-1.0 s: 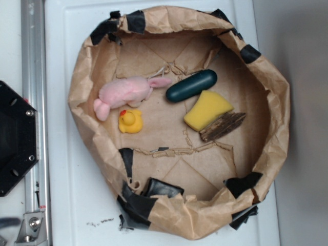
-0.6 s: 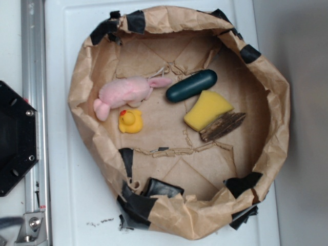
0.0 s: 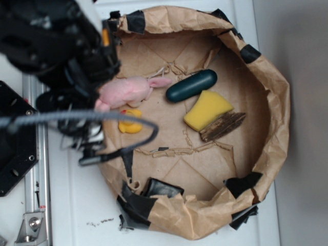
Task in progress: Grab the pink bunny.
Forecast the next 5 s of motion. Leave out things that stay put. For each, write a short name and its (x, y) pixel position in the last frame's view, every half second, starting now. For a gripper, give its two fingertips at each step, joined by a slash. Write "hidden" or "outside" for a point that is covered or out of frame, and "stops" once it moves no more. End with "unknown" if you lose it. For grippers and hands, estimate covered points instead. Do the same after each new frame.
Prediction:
pink plush bunny: (127, 94) (127, 94) (127, 94) (127, 94) (127, 94) (127, 91) (126, 86) (125, 83) (140, 94) (154, 110) (168, 128)
yellow rubber duck: (130, 121) (130, 121) (130, 121) (130, 121) (130, 121) (127, 118) (123, 113) (131, 98) hidden (130, 91) (130, 91)
robot's right gripper: (90, 71)/(96, 131) (134, 66)/(127, 116) (146, 79)/(136, 127) (135, 75)/(126, 130) (159, 60)/(152, 117) (158, 94)/(148, 136) (154, 74)/(147, 107) (154, 66)/(150, 89) (182, 90)/(179, 107) (191, 106)/(188, 122) (189, 100)/(181, 139)

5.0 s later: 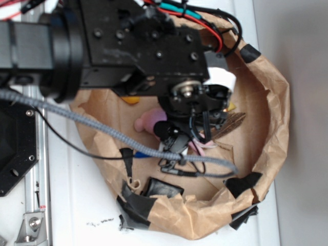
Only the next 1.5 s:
pink plush bunny: (168, 128) (169, 129) (170, 128) (176, 113)
robot's right gripper: (189, 100)/(181, 139) (168, 96)/(156, 141) (171, 103)/(161, 140) (171, 82)/(167, 115)

